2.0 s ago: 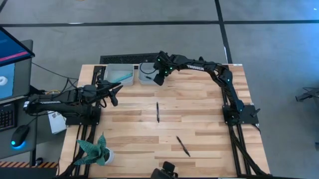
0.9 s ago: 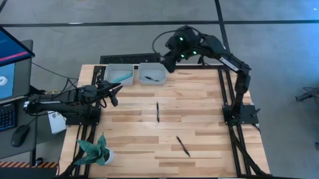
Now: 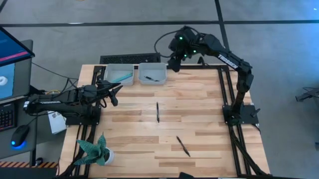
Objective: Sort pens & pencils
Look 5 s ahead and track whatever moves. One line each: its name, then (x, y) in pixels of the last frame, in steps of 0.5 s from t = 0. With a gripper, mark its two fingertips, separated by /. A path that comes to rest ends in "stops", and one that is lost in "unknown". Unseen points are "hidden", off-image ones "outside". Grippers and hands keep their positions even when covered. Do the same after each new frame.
robot's right gripper: (168, 63)/(171, 57) (164, 76)/(166, 71) (162, 77)/(165, 71) (160, 81)/(163, 76) (157, 94)/(161, 90) (157, 100)/(161, 96) (154, 102)/(159, 98) (152, 103)/(158, 97) (151, 102)/(159, 99) (153, 106)/(162, 104) (154, 115)/(163, 113)

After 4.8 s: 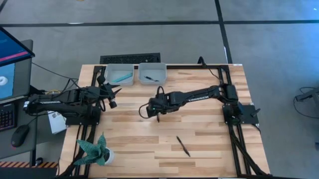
robot's right gripper: (153, 112)/(162, 110) (154, 118)/(163, 116) (154, 120)/(163, 118) (156, 120)/(165, 118) (155, 120)/(164, 118) (155, 119)/(164, 117) stops

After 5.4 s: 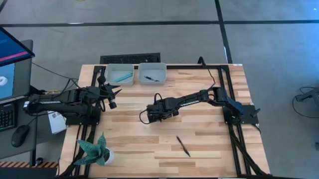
black pen: (159, 112) (160, 112) (160, 112) (160, 112) (160, 112) (160, 112) (160, 112) (160, 112) (160, 112) (160, 111) (158, 104)
robot's right gripper: (158, 117)/(163, 115) (159, 117)/(163, 116) (160, 116)/(163, 116) (162, 119)/(164, 118) (161, 118)/(164, 118) (161, 118)/(164, 117) (159, 119)/(164, 117) (161, 118)/(164, 117) (162, 117)/(164, 116) (161, 116)/(163, 115) (158, 110)/(160, 108)

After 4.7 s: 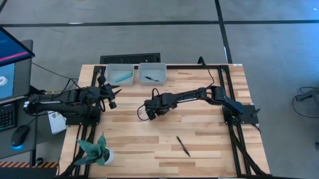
robot's right gripper: (159, 113)/(161, 112) (156, 106)/(158, 104) (155, 95)/(157, 94) (155, 97)/(158, 95) (156, 100)/(161, 96) (159, 99)/(166, 95) (159, 108)/(165, 104) (160, 112)/(166, 107) (159, 112)/(165, 108) (161, 111)/(164, 109) (162, 111)/(164, 110)

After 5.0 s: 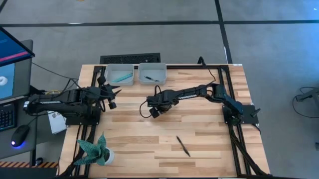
black pen: (159, 104) (159, 104) (158, 103) (157, 91) (156, 79) (155, 69) (155, 70) (155, 71) (156, 72) (156, 76) (156, 76)
robot's right gripper: (162, 111)/(164, 110) (162, 111)/(164, 110) (158, 110)/(160, 109) (151, 100)/(153, 99) (155, 83)/(156, 81) (160, 73)/(161, 71) (158, 70)/(159, 68) (159, 74)/(160, 72) (161, 75)/(161, 73) (159, 75)/(161, 72) (159, 74)/(161, 70)

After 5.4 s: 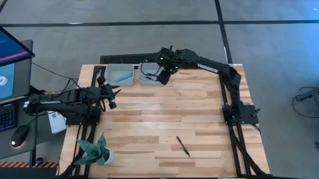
robot's left gripper: (120, 87)/(121, 89) (121, 87)/(122, 89) (121, 87)/(122, 90) (122, 89)/(123, 91) (124, 90)/(125, 93) (125, 91)/(126, 93) (125, 89)/(126, 91) stops
robot's right gripper: (162, 76)/(165, 72) (169, 90)/(172, 86) (177, 115)/(182, 111) (182, 133)/(189, 129) (179, 148)/(186, 144) (179, 153)/(186, 149) (182, 159)/(189, 154) (181, 156)/(187, 152) (181, 153)/(186, 150) stops

